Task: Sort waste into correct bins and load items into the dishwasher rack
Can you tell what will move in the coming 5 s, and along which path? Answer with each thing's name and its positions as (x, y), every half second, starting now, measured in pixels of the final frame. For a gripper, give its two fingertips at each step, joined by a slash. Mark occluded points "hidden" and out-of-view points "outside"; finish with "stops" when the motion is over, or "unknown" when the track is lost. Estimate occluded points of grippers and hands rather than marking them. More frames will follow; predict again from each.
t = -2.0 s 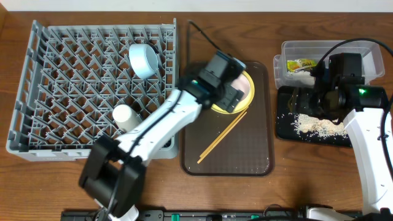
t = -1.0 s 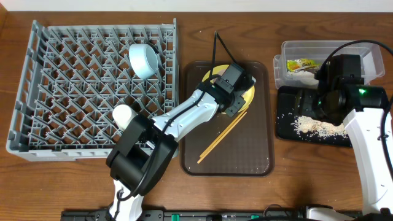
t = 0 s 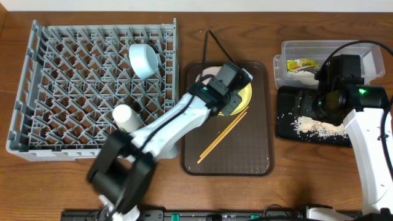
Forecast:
pale pink bowl: (214, 84) (190, 83) (166, 82) (149, 85) (142, 92) stops
robot's left gripper: (229, 95)/(229, 95) (191, 72)/(192, 72) (156, 73)/(156, 73) (147, 73)/(148, 73) (134, 79)/(135, 75) (115, 93)/(123, 78) (109, 75)/(131, 66) (182, 72)/(208, 80) (205, 117)/(226, 132) (200, 129)/(220, 142) (201, 131)/(215, 140)

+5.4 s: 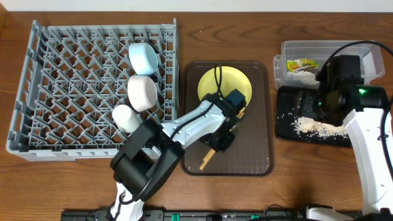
wooden chopstick: (225, 134) (227, 136) (228, 137) (228, 137) (223, 138) (219, 139) (187, 98) (168, 80) (164, 96) stops
wooden chopstick: (222, 142) (225, 144) (230, 149) stops
robot's left gripper: (214, 147)/(218, 149) (218, 151)/(218, 151) (218, 147)/(223, 150) (218, 145)/(223, 149) (218, 147)/(219, 148) (211, 147)/(212, 148) (184, 105)/(185, 105) (168, 94)/(169, 94) (162, 95)/(176, 97) (205, 110)/(219, 118) (227, 141)/(239, 151)

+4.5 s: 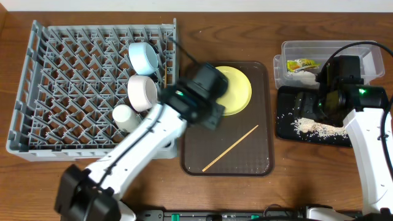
wooden chopstick: (230, 149) (230, 149) (229, 148) (224, 148) (206, 111) (168, 85) (164, 85) (167, 92) (170, 97) stops
robot's left gripper: (205, 110)/(219, 118) (227, 141)/(239, 151) (223, 143)/(233, 152) (225, 148)/(226, 149) (209, 108)/(210, 109) (160, 82)/(161, 82) (165, 85)/(165, 85) (162, 83)/(173, 85) (184, 76)/(198, 82) (226, 91)/(238, 102) (226, 103)/(237, 114)

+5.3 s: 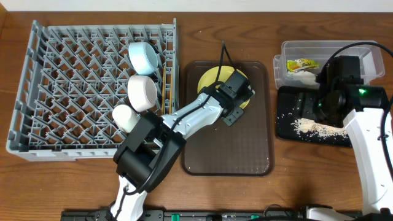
yellow plate: (224, 90) (215, 92) (202, 84) (184, 61) (173, 59) (172, 69) (170, 76) stops
robot's left gripper: (226, 105)/(236, 115) (227, 113)/(228, 114) (232, 96)/(233, 96) (200, 66)/(201, 66) (179, 58)/(180, 58) (181, 64)/(183, 64) (161, 67)/(178, 65) (114, 95)/(144, 90) (103, 117)/(135, 112) (96, 139)/(130, 135) (95, 139)/(130, 136)
robot's right gripper: (296, 110)/(322, 117) (296, 110)/(322, 117) (296, 111)/(322, 117) (296, 111)/(322, 117) (296, 111)/(322, 117) (296, 111)/(322, 118) (295, 104)/(323, 111) (280, 83)/(308, 86) (284, 101)/(315, 106) (298, 115)/(332, 120) (298, 126)/(333, 132)

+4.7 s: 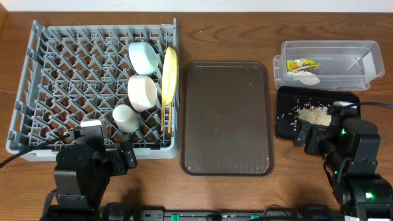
robot's left gripper: (95, 139)/(130, 136) (95, 139)/(130, 136) (95, 139)/(130, 135) (95, 139)/(130, 136) (95, 139)/(130, 136) (95, 139)/(130, 136) (95, 139)/(130, 136) (100, 144)/(133, 141) (109, 132)/(139, 130) (108, 127)/(138, 125) (108, 127)/(139, 125)
robot's right gripper: (299, 121)/(333, 127) (298, 127)/(333, 132) (302, 123)/(337, 128) (295, 122)/(328, 123) (287, 125)/(319, 126) stops

